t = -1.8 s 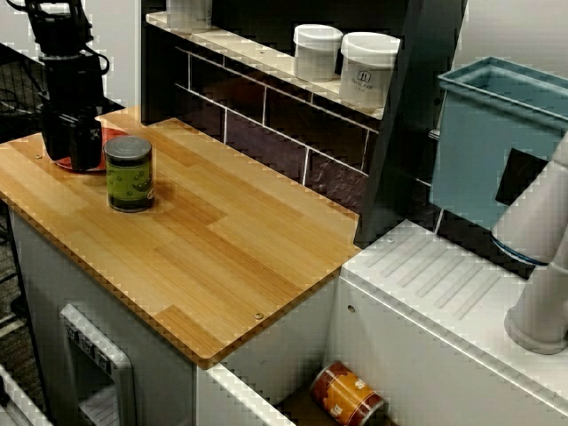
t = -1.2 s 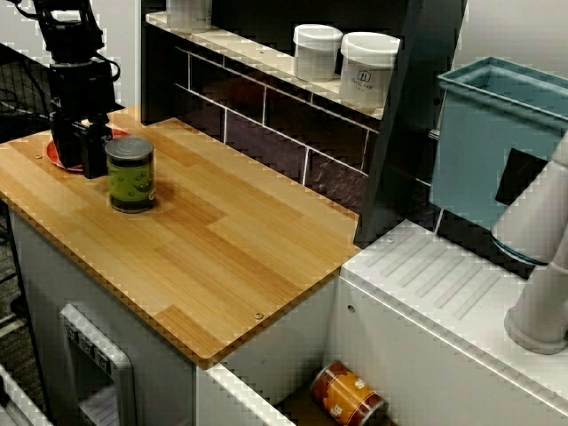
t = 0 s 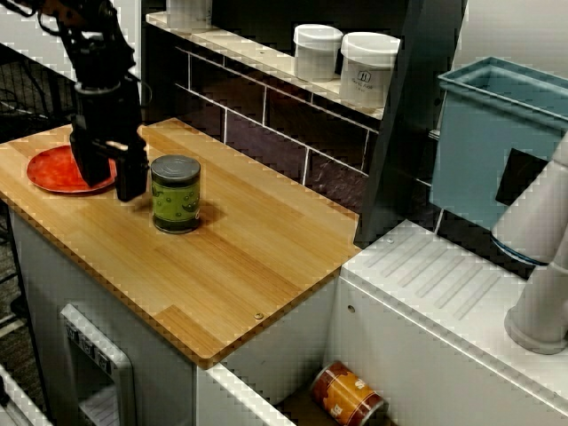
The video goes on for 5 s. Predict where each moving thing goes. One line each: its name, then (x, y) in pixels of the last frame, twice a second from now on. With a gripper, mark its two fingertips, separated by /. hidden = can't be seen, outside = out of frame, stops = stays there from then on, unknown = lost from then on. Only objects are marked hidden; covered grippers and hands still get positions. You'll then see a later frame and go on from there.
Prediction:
green can: (176, 194) (176, 194) (176, 194) (180, 198) (190, 201) (200, 204) (200, 204) (200, 204) (196, 211) (190, 225) (195, 227)
black gripper: (97, 184)/(130, 198) (100, 175)/(132, 188) (104, 174)/(136, 186) (106, 177)/(140, 190) (103, 181)/(139, 198) (106, 179)/(142, 197) (134, 149)/(171, 161) (174, 149)/(212, 159) (204, 167)/(242, 181) (207, 169)/(244, 185) (185, 162)/(224, 176)

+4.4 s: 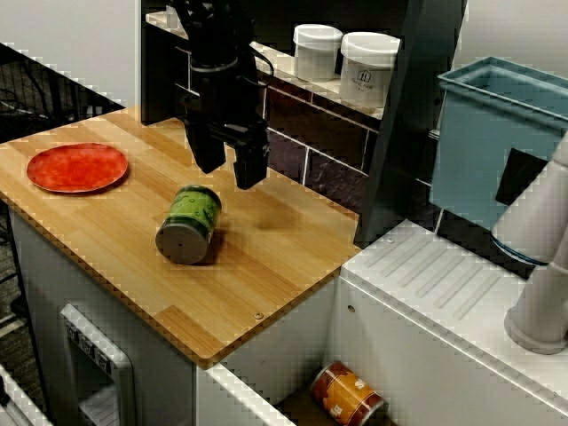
green can: (189, 225) (194, 227) (195, 227) (192, 226) (195, 227) (188, 227) (187, 225) (177, 187) (166, 149) (166, 115) (173, 84)
black gripper: (211, 170)/(248, 187) (189, 164)/(228, 178) (168, 170)/(211, 182) (152, 193)/(201, 204) (153, 206)/(203, 215) (157, 221)/(210, 229) (160, 226)/(215, 236) (150, 189)/(203, 198) (140, 152)/(191, 160) (140, 117)/(190, 124) (146, 83)/(196, 91)

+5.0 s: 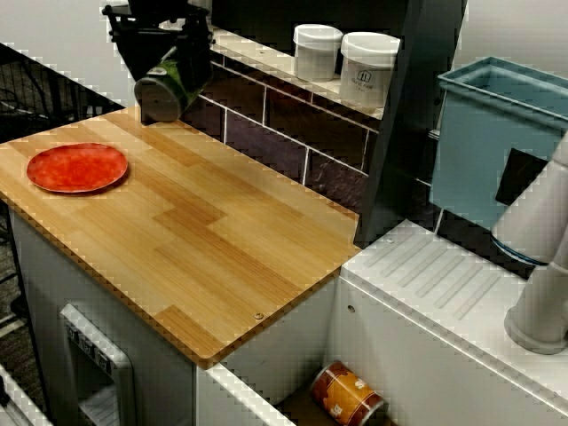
green can: (173, 84) (186, 44) (195, 18) (199, 12) (203, 5) (200, 1) (204, 0) (213, 1) (212, 8) (209, 3) (214, 12)
black gripper: (146, 83)/(196, 91) (160, 45)/(210, 51) (170, 21)/(220, 24) (175, 16)/(225, 16) (179, 10)/(229, 8) (176, 3)/(226, 1) (180, 2)/(229, 0) (189, 9)/(238, 0) (189, 19)/(239, 7) (186, 14)/(236, 2) (191, 24)/(240, 10)

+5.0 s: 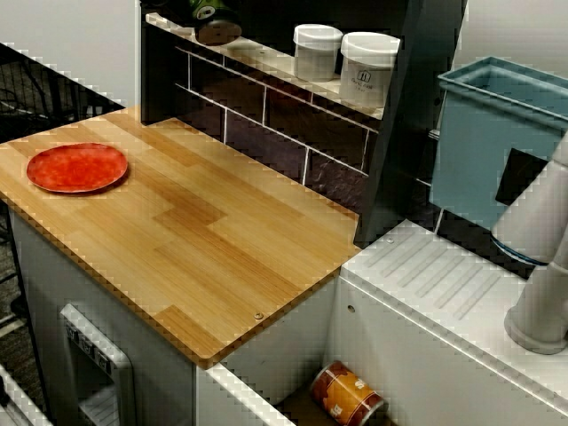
green can: (214, 12) (210, 20) (207, 29) (195, 43) (191, 60) (191, 72) (190, 84) (190, 95) (187, 88) (184, 75) (179, 72)
black gripper: (191, 24)/(240, 10) (187, 35)/(237, 19) (184, 45)/(233, 28) (172, 56)/(222, 41) (167, 70)/(217, 59) (167, 78)/(217, 74) (166, 87)/(216, 89) (166, 95)/(216, 104) (165, 84)/(211, 97) (164, 69)/(206, 84) (161, 66)/(200, 83)

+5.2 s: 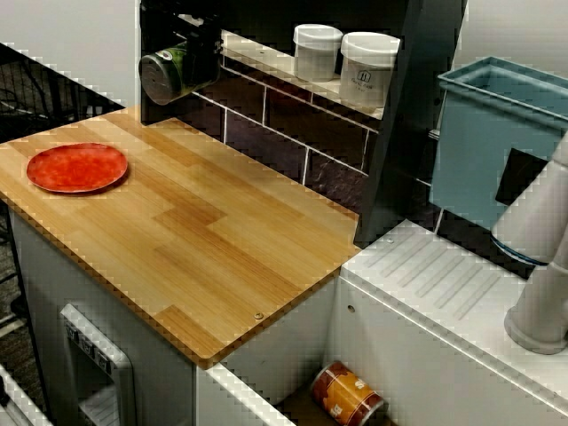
green can: (177, 72) (155, 95) (132, 138) (136, 172) (135, 180) (121, 166) (97, 143) (61, 134) (46, 130) (59, 143) (71, 157)
red plate: (77, 168) (77, 168) (77, 168) (77, 168) (77, 168) (77, 168) (77, 168) (76, 153) (90, 114) (99, 121) (107, 128)
black gripper: (160, 67)/(197, 83) (140, 90)/(175, 108) (118, 134)/(149, 153) (120, 167)/(151, 187) (119, 175)/(150, 195) (106, 162)/(136, 181) (84, 139)/(113, 157) (49, 131)/(76, 147) (35, 127)/(60, 142) (48, 140)/(73, 157) (62, 152)/(85, 172)

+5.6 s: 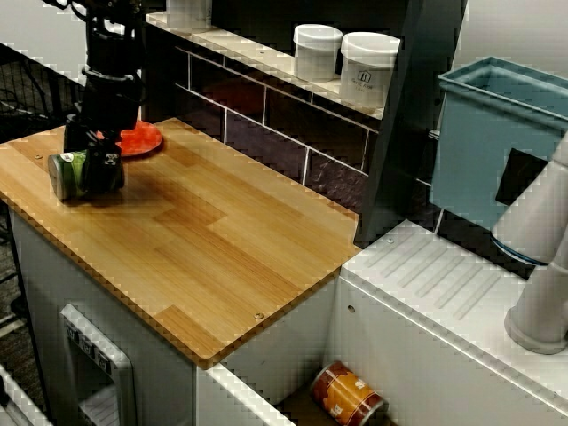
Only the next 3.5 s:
green can: (86, 173) (101, 164) (102, 158) (104, 154) (136, 172) (179, 201) (237, 251) (264, 292)
black gripper: (78, 168)/(99, 191) (90, 161)/(117, 183) (88, 156)/(122, 175) (88, 150)/(128, 166) (120, 167)/(157, 189) (162, 195)/(197, 224) (217, 245)/(260, 280) (245, 285)/(287, 327)

